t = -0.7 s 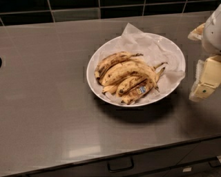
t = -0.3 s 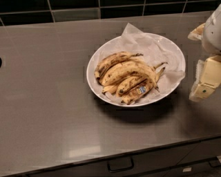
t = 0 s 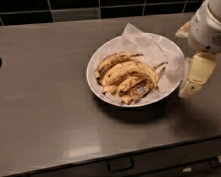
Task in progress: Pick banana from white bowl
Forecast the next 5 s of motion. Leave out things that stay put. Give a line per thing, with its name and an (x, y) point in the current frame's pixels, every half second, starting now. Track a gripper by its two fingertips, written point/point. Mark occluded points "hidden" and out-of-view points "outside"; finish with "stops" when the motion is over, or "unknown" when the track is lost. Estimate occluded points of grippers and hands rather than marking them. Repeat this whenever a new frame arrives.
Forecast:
robot gripper: (178, 35)/(184, 96) (151, 41)/(161, 94) (137, 50)/(146, 92) (129, 56)/(137, 90) (126, 52)/(134, 85) (129, 54)/(136, 83) (129, 56)/(136, 83) (127, 58)/(133, 83) (126, 61)/(132, 84) stops

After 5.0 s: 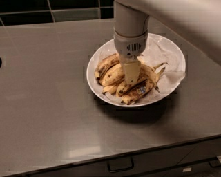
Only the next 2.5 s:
spotted yellow banana: (129, 72) (128, 71) (128, 71) (128, 70) (131, 69) (137, 64)
robot gripper: (124, 61)/(131, 84) (125, 62)/(129, 81) (125, 63)/(128, 77) (126, 63)/(128, 74) (129, 62)/(132, 72) (134, 57)/(136, 68)

